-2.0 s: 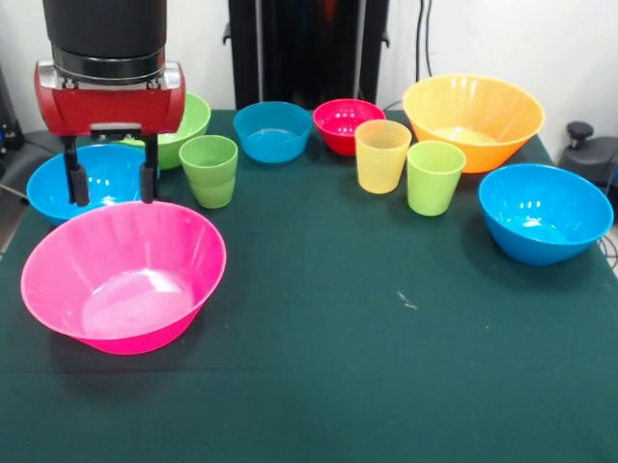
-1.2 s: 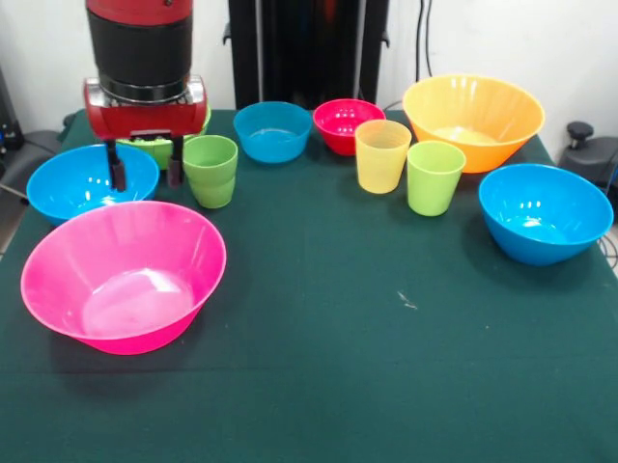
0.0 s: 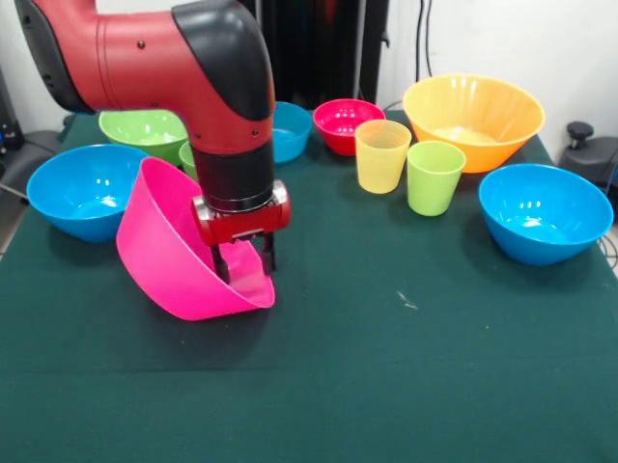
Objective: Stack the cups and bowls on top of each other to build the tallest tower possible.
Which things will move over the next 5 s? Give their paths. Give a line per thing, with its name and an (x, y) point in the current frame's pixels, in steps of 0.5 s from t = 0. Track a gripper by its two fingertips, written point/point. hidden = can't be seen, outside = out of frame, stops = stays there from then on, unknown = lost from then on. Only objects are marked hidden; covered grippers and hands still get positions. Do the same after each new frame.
large pink bowl: (189, 246) (192, 250) (163, 253) (128, 271) (128, 271) (128, 271) (128, 271) (132, 274) (127, 273) (129, 268) (167, 249)
gripper: (269, 275)/(237, 284) (271, 275)/(238, 284) (258, 266)/(223, 273) (243, 255)/(205, 262) (247, 258)/(209, 264) (243, 259)/(207, 265) (240, 257)/(206, 263) (230, 265)/(211, 268) (220, 269)/(209, 270) (220, 262)/(212, 263) (252, 231)/(252, 231)

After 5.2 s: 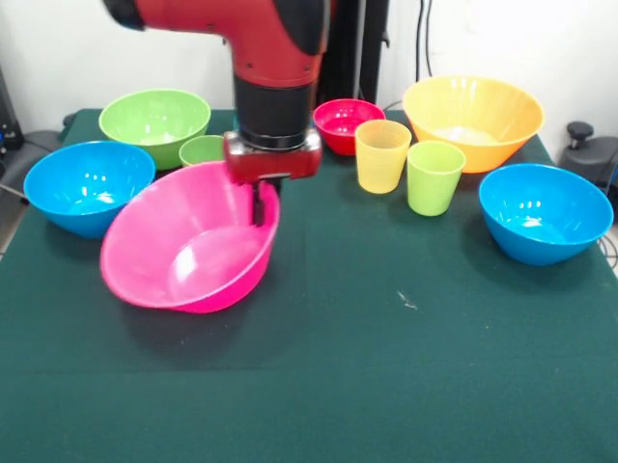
large pink bowl: (191, 238) (227, 230) (230, 233) (238, 232) (281, 229) (308, 232) (296, 243) (284, 251) (286, 252) (286, 252) (292, 251)
gripper: (268, 225)/(268, 225) (303, 228)/(303, 228) (306, 238)/(306, 238) (316, 235)/(316, 235) (357, 232)/(357, 232) (384, 241)/(384, 241) (367, 271)/(367, 271) (353, 292)/(353, 292) (356, 291)/(356, 291) (356, 290)/(356, 290) (386, 298)/(351, 295)

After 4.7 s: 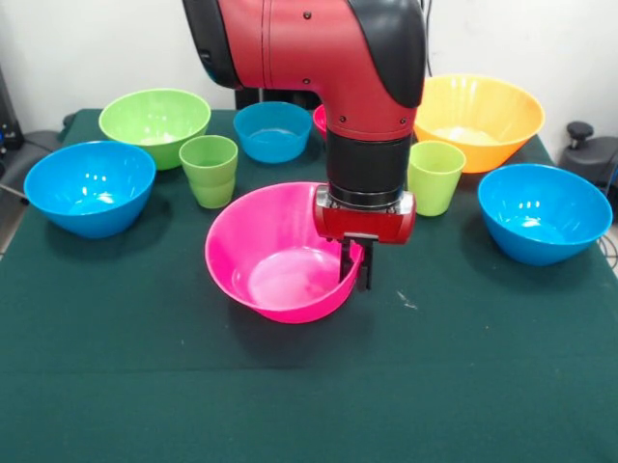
gripper: (360, 291)/(356, 291) (386, 299)/(351, 296) (388, 291)/(353, 288) (393, 226)/(358, 224) (387, 173)/(352, 169) (402, 141)/(367, 138) (359, 141)/(325, 136) (299, 147)/(266, 141) (273, 157)/(241, 151) (276, 162)/(244, 157) (279, 163)/(248, 158)

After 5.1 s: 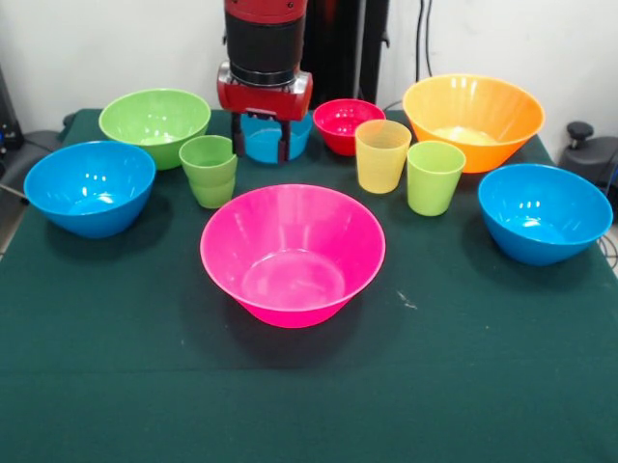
green ridged cup: (210, 171) (210, 171) (210, 171) (210, 171) (210, 171) (210, 171) (210, 165) (208, 164) (201, 158) (196, 122) (224, 91)
gripper: (279, 163)/(247, 158) (270, 162)/(238, 157) (248, 159)/(217, 154) (238, 160)/(208, 155) (249, 164)/(219, 160) (254, 166)/(225, 162) (246, 165)/(234, 163) (237, 165)/(237, 165) (230, 158)/(230, 158) (226, 117)/(226, 117) (257, 89)/(257, 89)

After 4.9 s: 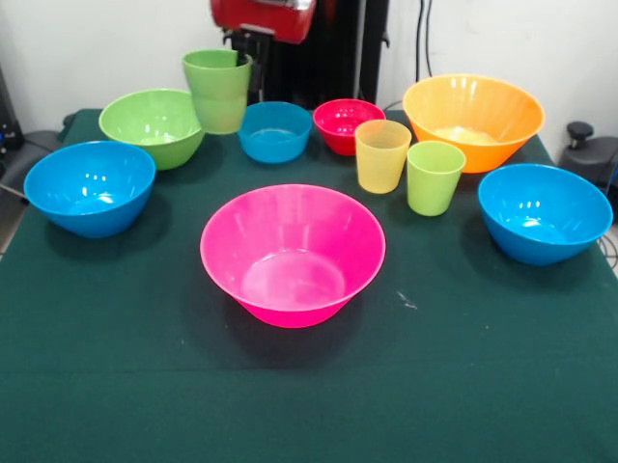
green ridged cup: (218, 91) (269, 105) (278, 146) (282, 180) (283, 199) (283, 211) (284, 224) (286, 231) (284, 238) stops
gripper: (254, 89)/(254, 89) (308, 97)/(308, 97) (321, 138)/(321, 138) (312, 177)/(312, 177) (314, 197)/(314, 197) (314, 208)/(314, 208) (316, 224)/(316, 224) (317, 236)/(317, 236) (315, 244)/(315, 244) (317, 245)/(317, 245) (318, 250)/(318, 250)

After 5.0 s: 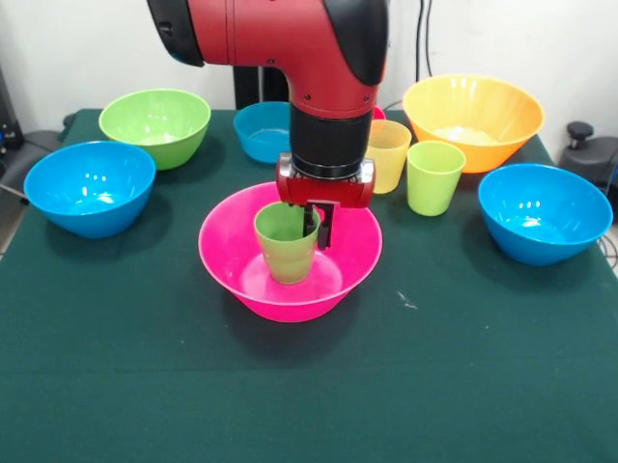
gripper: (318, 249)/(318, 249) (327, 253)/(309, 251) (342, 261)/(308, 259) (343, 251)/(308, 249) (348, 226)/(309, 223) (405, 188)/(367, 184) (478, 119)/(438, 116) (417, 123)/(379, 117) (404, 145)/(366, 139) (406, 139)/(371, 133) (419, 133)/(384, 126)

